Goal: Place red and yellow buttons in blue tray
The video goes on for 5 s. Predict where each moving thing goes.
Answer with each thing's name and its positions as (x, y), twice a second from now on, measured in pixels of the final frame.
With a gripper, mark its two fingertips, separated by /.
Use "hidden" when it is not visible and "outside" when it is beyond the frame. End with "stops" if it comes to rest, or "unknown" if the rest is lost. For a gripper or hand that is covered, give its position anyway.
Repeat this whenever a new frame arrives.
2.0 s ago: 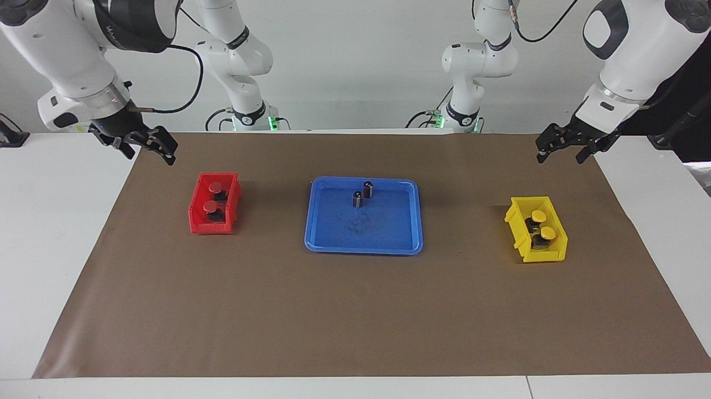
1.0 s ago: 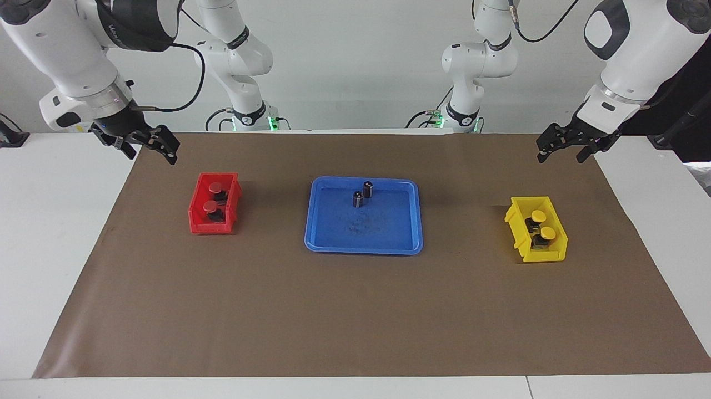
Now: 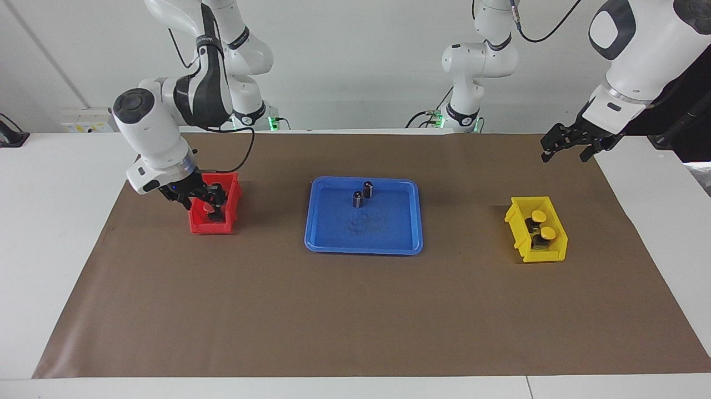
red push button: (213, 211) (213, 211) (213, 211) (213, 211) (213, 211) (213, 211) (212, 210) (207, 200) (302, 202) (358, 210) (359, 216)
robot's left gripper: (547, 159)/(583, 159) (547, 159)/(583, 159) (547, 159)/(583, 159) (547, 159)/(582, 159) (546, 159)/(582, 158) (547, 158)/(583, 158) (548, 158)/(584, 157) (549, 158)/(584, 157) (559, 170)/(592, 167) (548, 211)/(574, 208) (546, 236)/(568, 233)
robot's right gripper: (189, 207)/(216, 209) (195, 210)/(220, 212) (198, 210)/(220, 211) (200, 209)/(221, 211) (200, 208)/(221, 210) (202, 208)/(220, 209) (204, 208)/(217, 209) (194, 197)/(210, 197) (299, 198)/(315, 198) (352, 208)/(366, 209) (352, 215)/(366, 215)

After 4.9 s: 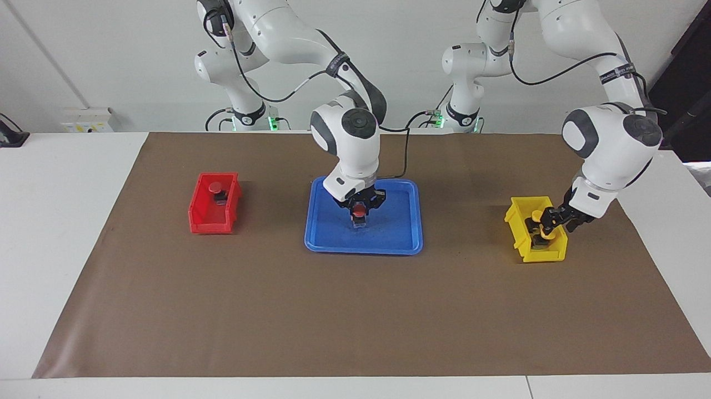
red push button: (218, 192) (218, 192) (218, 192) (218, 192) (218, 192) (218, 192) (218, 192) (218, 192) (217, 192) (212, 188) (254, 191)
yellow push button: (543, 237) (543, 237) (543, 237) (544, 237) (551, 232) (484, 224) (411, 222) (390, 223) stops
robot's left gripper: (547, 233)/(569, 230) (543, 237)/(565, 234) (538, 237)/(560, 234) (539, 237)/(557, 234) (550, 234)/(563, 232) (508, 220)/(522, 218) (402, 221)/(416, 221) (381, 224)/(394, 224) (377, 220)/(403, 220) (451, 214)/(480, 210) (540, 200)/(572, 197)
robot's right gripper: (352, 213)/(366, 214) (351, 218)/(365, 218) (345, 219)/(368, 220) (256, 183)/(283, 183) (208, 183)/(231, 182) (201, 190)/(222, 189) (203, 194)/(222, 192) (207, 193)/(224, 191) (210, 192)/(224, 191) (206, 189)/(220, 188) (226, 185)/(241, 184)

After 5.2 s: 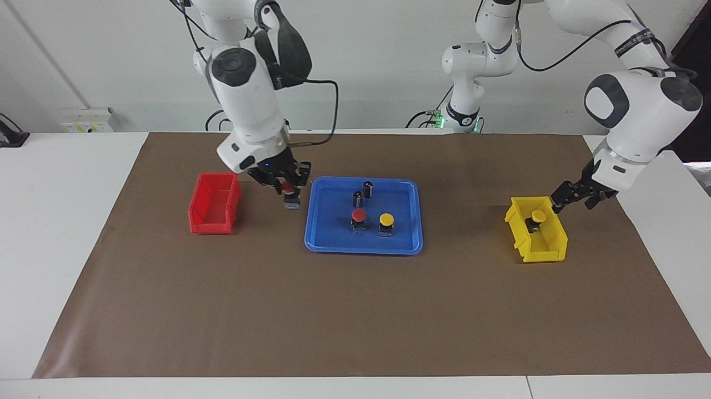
red push button: (290, 196) (326, 219) stops
yellow push button: (535, 221) (535, 221) (535, 221) (535, 221) (537, 222) (536, 217) (501, 209) (425, 214) (413, 220) stops
robot's left gripper: (557, 211)/(588, 207) (541, 224)/(565, 221) (532, 219)/(555, 215) (529, 219)/(551, 215) (530, 220)/(547, 217) (542, 217)/(554, 215) (491, 205)/(505, 203) (407, 211)/(420, 209) (403, 218)/(416, 216) (402, 220)/(417, 218) (406, 209)/(435, 203)
robot's right gripper: (278, 191)/(293, 192) (320, 218)/(334, 219) (320, 221)/(333, 222) (315, 220)/(335, 221) (277, 210)/(311, 214) (197, 155)/(234, 162) (136, 140)/(175, 144) (133, 139)/(172, 142) stops

